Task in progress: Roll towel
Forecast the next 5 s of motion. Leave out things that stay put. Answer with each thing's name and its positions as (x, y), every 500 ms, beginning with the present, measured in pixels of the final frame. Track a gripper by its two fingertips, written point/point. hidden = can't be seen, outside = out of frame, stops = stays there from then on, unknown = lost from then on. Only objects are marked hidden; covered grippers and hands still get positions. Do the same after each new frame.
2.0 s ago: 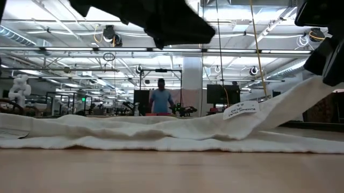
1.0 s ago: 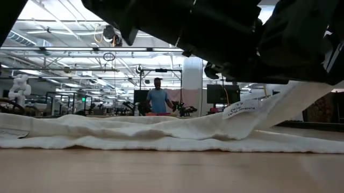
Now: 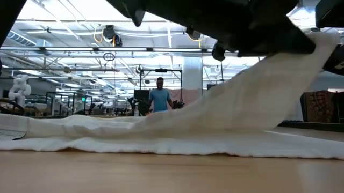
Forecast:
white plaid towel: (202, 123) (204, 119) (206, 117) (207, 115) (207, 115) (207, 115) (207, 117) (206, 122) (204, 124) (203, 125) (200, 124)
robot's left gripper: (312, 46)/(313, 45) (313, 28)/(313, 27) outside outside (328, 5)/(330, 4) (328, 8)/(329, 6) (326, 15)/(333, 9) (138, 76)/(130, 76) outside outside outside
robot's right gripper: outside outside outside outside outside outside/(315, 21) (339, 12)/(336, 14) outside outside stops

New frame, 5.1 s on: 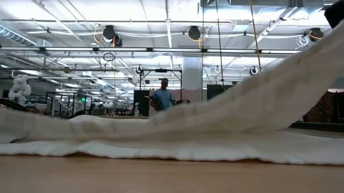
white plaid towel: (199, 124) (189, 113) (178, 101) (173, 98) (179, 109) (184, 117) (187, 120) (190, 130) (189, 137) (187, 142) (179, 146)
robot's left gripper: outside outside outside outside outside (25, 99)/(2, 100) (60, 138)/(59, 142) (59, 131)/(57, 135) (83, 107)/(82, 109) (74, 131)/(74, 131) (76, 130)/(76, 131)

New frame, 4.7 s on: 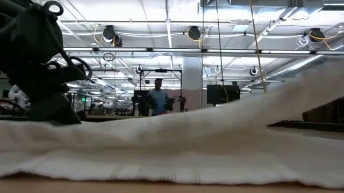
white plaid towel: (185, 144) (175, 147) (175, 147) (175, 147) (174, 147) (172, 148) (170, 148) stops
robot's left gripper: (76, 130)/(76, 131) (77, 128)/(77, 129) (99, 86)/(99, 86) (122, 60)/(122, 60) (115, 91)/(114, 91) (94, 124)/(93, 124) (110, 99)/(109, 99) (77, 133)/(74, 133) outside (19, 113)/outside outside
robot's right gripper: outside outside (323, 79)/(313, 82) (256, 48)/(255, 48) (213, 69)/(213, 69) (208, 136)/(208, 136) (196, 74)/(196, 75) (188, 122)/(188, 122) (189, 132)/(189, 132) stops

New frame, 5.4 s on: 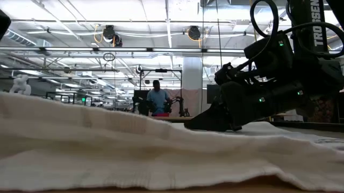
white plaid towel: (167, 148) (171, 151) (171, 151) (171, 152) (171, 153) (171, 153) (171, 152) (170, 146) (170, 140) (169, 136) (169, 135)
robot's left gripper: outside outside outside outside outside (108, 45)/(103, 44) (106, 121)/(105, 122) (97, 131)/(98, 133) (124, 97)/(124, 96) (81, 131)/(79, 130) (89, 136)/(89, 137)
robot's right gripper: (189, 133)/(189, 133) (189, 133)/(189, 133) (190, 133)/(190, 133) (189, 133)/(189, 133) (189, 132)/(189, 132) (185, 118)/(185, 118) (177, 94)/(177, 94) (185, 133)/(185, 133) (181, 92)/(181, 92) (190, 127)/(190, 127) (184, 130)/(184, 130)

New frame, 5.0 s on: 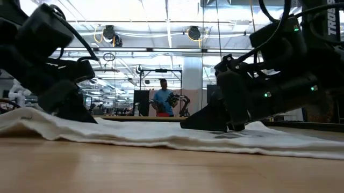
white plaid towel: (169, 135) (169, 136) (172, 135) (185, 142) (191, 143) (191, 143) (191, 143) (190, 143) (188, 142) (182, 139) (176, 137)
robot's left gripper: (90, 135)/(90, 136) (99, 105)/(97, 103) (79, 137)/(79, 137) (98, 129)/(98, 130) (105, 115)/(103, 115) (94, 100)/(93, 98) (73, 128)/(74, 128) (118, 111)/(119, 112) (110, 107)/(111, 105) (103, 135)/(104, 136) (111, 112)/(111, 112)
robot's right gripper: (184, 128)/(184, 128) (191, 86)/(191, 86) (194, 137)/(194, 137) (200, 140)/(200, 140) (193, 93)/(193, 93) (227, 111)/(227, 111) (262, 135)/(262, 135) (258, 119)/(258, 119) (268, 115)/(268, 115) (269, 141)/(269, 141) (245, 115)/(245, 115)

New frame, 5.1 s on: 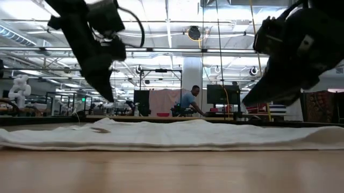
robot's left gripper: (110, 103)/(111, 103) (84, 122)/(84, 122) (89, 127)/(90, 128) (96, 92)/(94, 91) (68, 55)/(42, 43) (47, 76)/outside (15, 112)/outside (12, 118)/outside (6, 133)/outside (2, 145)/outside (8, 134)/(6, 134)
robot's right gripper: (244, 103)/(244, 103) (261, 131)/(261, 131) (264, 137)/(264, 137) (268, 98)/(268, 98) outside/(323, 88) outside/(323, 80) outside/(324, 87) outside/(328, 110) outside/(324, 107) outside/(328, 107) outside/(320, 101)

